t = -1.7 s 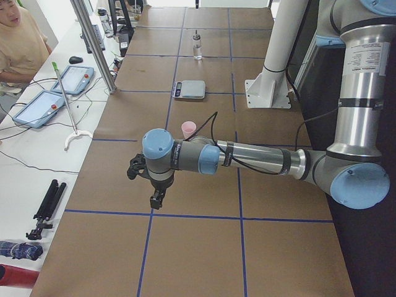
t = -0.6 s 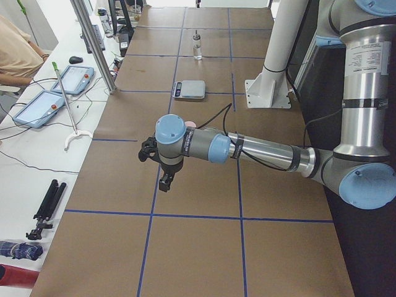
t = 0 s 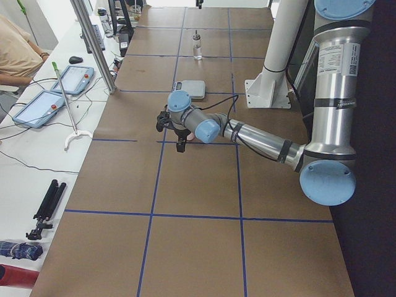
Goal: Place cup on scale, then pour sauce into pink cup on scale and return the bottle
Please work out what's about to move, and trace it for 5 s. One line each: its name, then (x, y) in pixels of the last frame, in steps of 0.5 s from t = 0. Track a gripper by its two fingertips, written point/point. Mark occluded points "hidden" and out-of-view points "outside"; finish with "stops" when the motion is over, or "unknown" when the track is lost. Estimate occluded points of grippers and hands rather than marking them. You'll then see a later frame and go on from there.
pink cup: (189, 131) (189, 131) (189, 131) (187, 125) (185, 118) (184, 110) (186, 99) (189, 87) (190, 81) stops
robot's left gripper: (183, 150)/(188, 134) (186, 137)/(189, 123) (185, 139)/(188, 126) (187, 140)/(190, 128) (190, 134)/(190, 133) (183, 109)/(183, 108) (185, 87)/(185, 86) (189, 85)/(189, 84) (192, 85)/(192, 85) (193, 86)/(193, 80) (193, 79)/(194, 70)

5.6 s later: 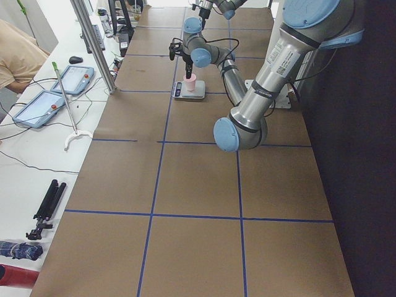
robot's left gripper: (188, 79)/(189, 69) (186, 79)/(187, 69) (186, 78)/(186, 69) (184, 78)/(184, 68) (183, 78)/(183, 67) (182, 78)/(183, 67) (182, 78)/(183, 67) (181, 81)/(181, 69) (170, 92)/(172, 80) (164, 100)/(168, 87) (164, 100)/(167, 88)
robot's right gripper: (200, 36)/(198, 33) (211, 42)/(209, 40) (211, 46)/(209, 44) (211, 50)/(209, 46) (207, 48)/(207, 43) (205, 47)/(205, 41) (205, 48)/(204, 42) (203, 51)/(203, 45) (202, 51)/(202, 44) (202, 52)/(202, 45) (199, 54)/(200, 47)

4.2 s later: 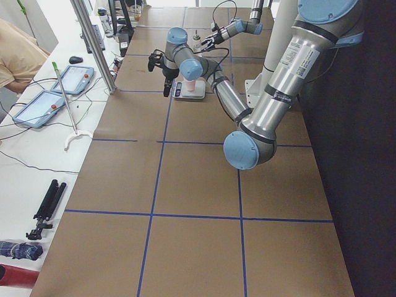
clear glass sauce bottle: (197, 46) (197, 46) (197, 46) (196, 46) (196, 45) (195, 44) (193, 43) (192, 45) (191, 47) (190, 49) (188, 52)
robot's left gripper: (166, 97)/(169, 84) (164, 100)/(167, 88) (164, 100)/(167, 88) (164, 99)/(168, 87) (164, 99)/(168, 87) (165, 98)/(169, 86) (159, 106)/(165, 94) (157, 110)/(163, 98) (158, 112)/(164, 100) (155, 119)/(163, 107) (154, 124)/(163, 113)
robot's right gripper: (202, 51)/(202, 45) (201, 52)/(201, 45) (199, 55)/(199, 48) (198, 54)/(198, 47) (196, 53)/(196, 48) (194, 50)/(193, 45) (192, 51)/(191, 45) (190, 57)/(188, 50) (187, 59)/(185, 52) stops

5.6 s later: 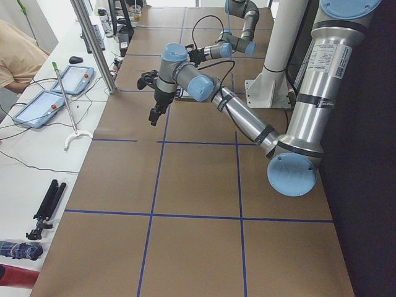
robot's right gripper: (183, 64)/(181, 54) (182, 62)/(180, 53) (183, 61)/(180, 52) (182, 59)/(180, 50) stops

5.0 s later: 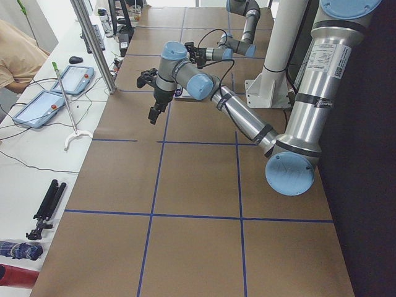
robot's left gripper: (153, 123)/(162, 112) (153, 123)/(162, 112) (153, 122)/(162, 111) (153, 122)/(162, 111) (153, 122)/(162, 111) (153, 120)/(162, 109) (153, 118)/(162, 108) (154, 117)/(163, 106) (155, 115)/(164, 104) stops
robot's right gripper: (182, 57)/(180, 49) (183, 60)/(181, 51) (186, 62)/(184, 53) (189, 64)/(186, 54) (189, 61)/(187, 53) (188, 58)/(187, 50) (187, 57)/(186, 50) (188, 54)/(188, 49) stops

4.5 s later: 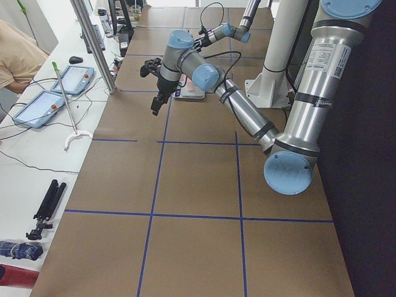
robot's right gripper: (189, 53)/(190, 48) (189, 53)/(189, 48) (189, 53)/(190, 48) (189, 53)/(190, 48) (189, 53)/(190, 48) (190, 54)/(191, 47) (193, 51)/(193, 45) (196, 51)/(196, 45) (199, 53)/(199, 47) (207, 50)/(205, 44) (214, 47)/(212, 41)

